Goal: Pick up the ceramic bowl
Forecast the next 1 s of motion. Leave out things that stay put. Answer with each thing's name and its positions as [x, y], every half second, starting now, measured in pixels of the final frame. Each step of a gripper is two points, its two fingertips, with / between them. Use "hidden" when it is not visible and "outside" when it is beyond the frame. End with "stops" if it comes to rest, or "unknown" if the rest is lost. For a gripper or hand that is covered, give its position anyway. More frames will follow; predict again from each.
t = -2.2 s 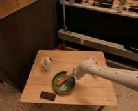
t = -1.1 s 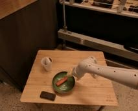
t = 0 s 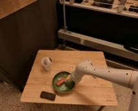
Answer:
green ceramic bowl: [64, 82] [61, 82] [60, 80]
red sausage: [62, 81] [60, 80] [59, 79]
robot's right gripper: [74, 84]/[64, 80] [72, 82]/[67, 80] [70, 80]/[69, 80]

